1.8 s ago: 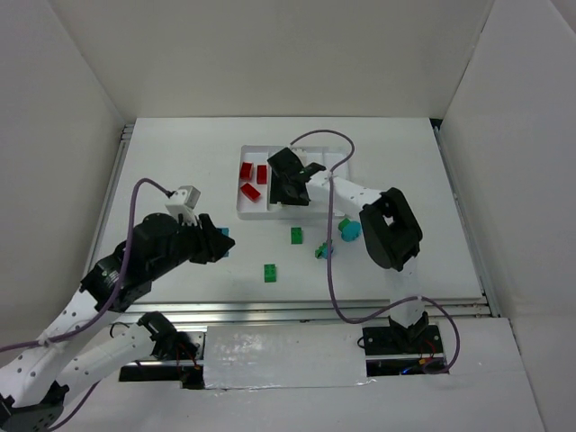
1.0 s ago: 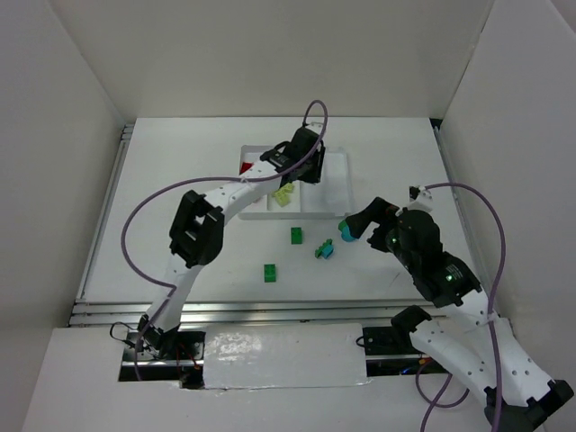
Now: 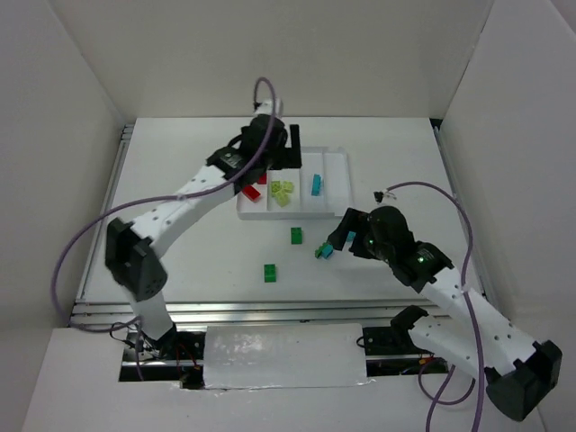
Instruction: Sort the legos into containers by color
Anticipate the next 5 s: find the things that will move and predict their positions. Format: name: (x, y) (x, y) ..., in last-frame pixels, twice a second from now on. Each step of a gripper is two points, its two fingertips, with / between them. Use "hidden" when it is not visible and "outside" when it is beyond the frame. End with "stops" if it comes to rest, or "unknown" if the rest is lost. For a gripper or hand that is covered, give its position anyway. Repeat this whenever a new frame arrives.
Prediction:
green square brick: (270, 273) (270, 273) (264, 276) (277, 248) (330, 183) (337, 190) (339, 196) stops
robot's left gripper: (265, 154)/(296, 154) (178, 216)/(212, 209) (165, 238)/(200, 233) (167, 237)/(201, 234) (170, 237)/(204, 234) (194, 237)/(226, 235) (260, 234)/(289, 234) (285, 227)/(307, 227) (290, 234)/(301, 234) (330, 177)/(342, 178) (330, 175)/(340, 177)
robot's right gripper: (329, 238)/(355, 244) (261, 259)/(286, 256) (262, 268)/(266, 268) (268, 245)/(278, 244) (326, 173)/(336, 174) (329, 175)/(347, 177) (335, 191)/(357, 197) (334, 208)/(359, 213) (337, 204)/(362, 210) (356, 202)/(381, 213) (367, 212)/(392, 223)

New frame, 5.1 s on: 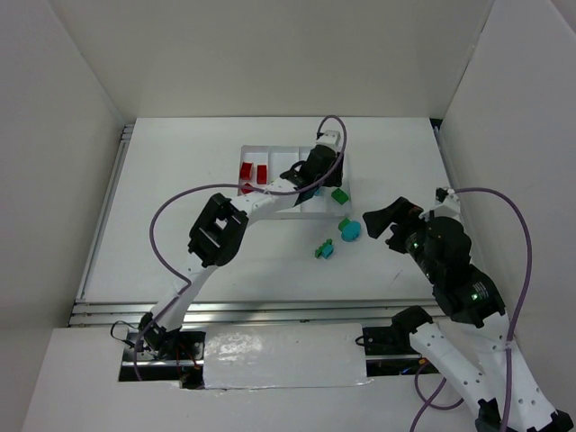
flat green rectangular brick: (323, 248) (323, 248) (323, 249) (322, 251) (310, 254) (295, 254) hidden hidden (291, 278) (291, 287) (286, 281)
small blue square brick: (327, 251) (327, 251) (327, 251) (327, 253) hidden hidden hidden hidden (297, 278) (305, 281) (333, 259)
robot's left gripper: (327, 171)/(341, 174) (317, 165)/(343, 168) (256, 170)/(289, 169) (232, 223)/(264, 227) (235, 243)/(265, 245) (273, 249)/(294, 247) (290, 254)/(297, 253) (287, 251)/(294, 254) (295, 268)/(295, 277) (296, 276)/(294, 287) (295, 252)/(296, 263)
robot's right gripper: (365, 214)/(390, 225) (354, 224)/(379, 234) (325, 240)/(353, 250) (318, 248)/(336, 254) (304, 254)/(314, 255) (288, 260)/(297, 255) (286, 261)/(296, 256) (278, 271)/(299, 254) (292, 294)/(298, 273) (296, 294)/(297, 284) (326, 259)/(332, 253)

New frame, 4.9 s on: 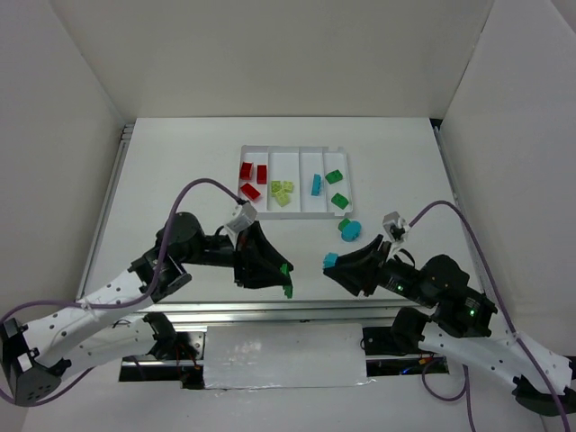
flat green rectangular brick: (286, 281) hidden hidden hidden hidden hidden (336, 192) hidden (336, 192) stops
small blue square brick: (330, 262) (354, 241) (367, 244) hidden hidden hidden (308, 197) stops
robot's left gripper: (292, 267)/(291, 279) (320, 176)/(331, 180) (333, 176)/(344, 179) (323, 172)/(348, 178) (303, 142)/(333, 142) (213, 204)/(245, 200) (186, 228)/(219, 226) (185, 234)/(218, 233) (186, 237)/(219, 236) stops
robot's right gripper: (323, 267)/(327, 260) (351, 242)/(360, 245) (360, 245)/(368, 249) (356, 248)/(364, 251) (344, 242)/(353, 245) (315, 189)/(325, 192) (303, 192)/(322, 195) (322, 203)/(350, 211) (346, 225)/(371, 238) (341, 227)/(365, 237) (338, 227)/(360, 233)

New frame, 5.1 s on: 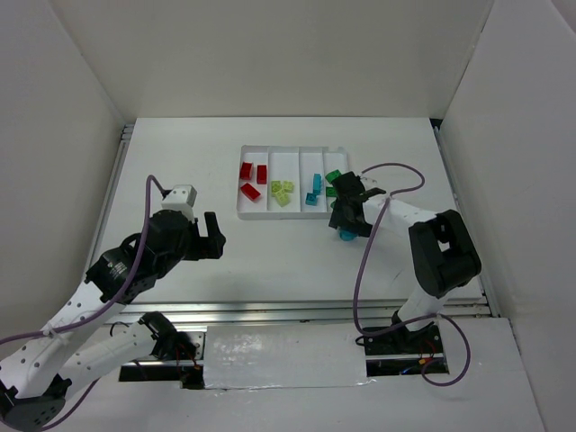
rounded blue brick: (349, 231) (347, 233) (339, 239) hidden hidden hidden hidden hidden hidden (282, 247) (257, 228)
small green brick: hidden hidden hidden (292, 247) (284, 258) (279, 262) (280, 259) (278, 257) (279, 258) (274, 253) (255, 243)
robot's left gripper: (191, 237)/(223, 238) (193, 236)/(225, 238) (201, 238)/(232, 239) (263, 254)/(283, 250) (277, 258)/(293, 254) (281, 253)/(291, 250) (282, 250)/(290, 248) (283, 248)/(290, 246) (283, 248)/(290, 247) (285, 246)/(290, 247) (256, 236)/(265, 235)
robot's right gripper: (338, 227)/(359, 234) (340, 233)/(357, 237) (334, 239)/(352, 242) (294, 257)/(310, 251) (292, 263)/(308, 255) (281, 272)/(297, 262) (281, 265)/(298, 257) (281, 263)/(298, 255) (281, 264)/(298, 255) (294, 261)/(295, 260) (299, 255)/(313, 250)

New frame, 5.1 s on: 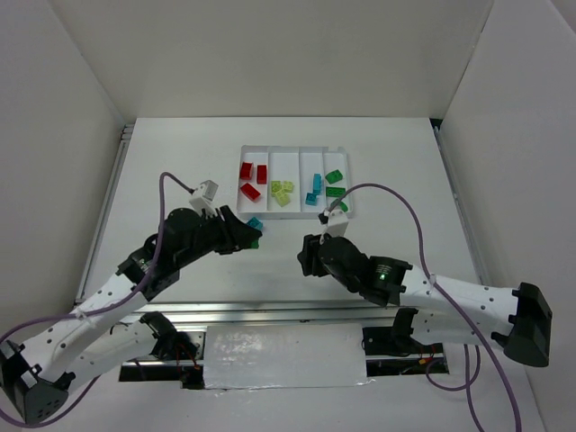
rounded blue brick: (254, 226) (235, 242) (235, 242) (235, 242) (235, 242) (235, 242) (237, 241) (257, 221) (292, 183) hidden (309, 168)
small green brick: (253, 241) hidden hidden (342, 182) stops
robot's left gripper: (251, 233)/(260, 232) (294, 187)/(305, 187) (333, 173)/(342, 173) (323, 173)/(346, 174) (239, 186)/(268, 176) (218, 232)/(246, 224) (227, 240)/(244, 234) (249, 220)/(261, 217) (308, 156)/(319, 156) (294, 156)/(318, 157) (279, 161)/(304, 161)
robot's right gripper: (299, 255)/(315, 251) (339, 234)/(359, 241) (353, 240)/(374, 248) (353, 246)/(375, 253) (337, 250)/(361, 254) (325, 257)/(349, 259) (324, 258)/(347, 259) (329, 254)/(352, 256) (337, 253)/(361, 256) stops

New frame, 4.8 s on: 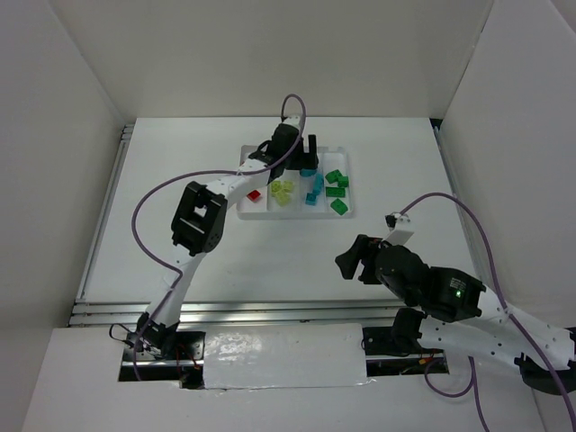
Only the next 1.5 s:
robot's left gripper: (291, 159)/(315, 159) (225, 139)/(257, 133) (142, 218)/(177, 205) (126, 240)/(160, 226)
robot's right gripper: (337, 258)/(361, 259) (352, 246)/(381, 248) (402, 229)/(431, 233) (427, 240)/(451, 243)

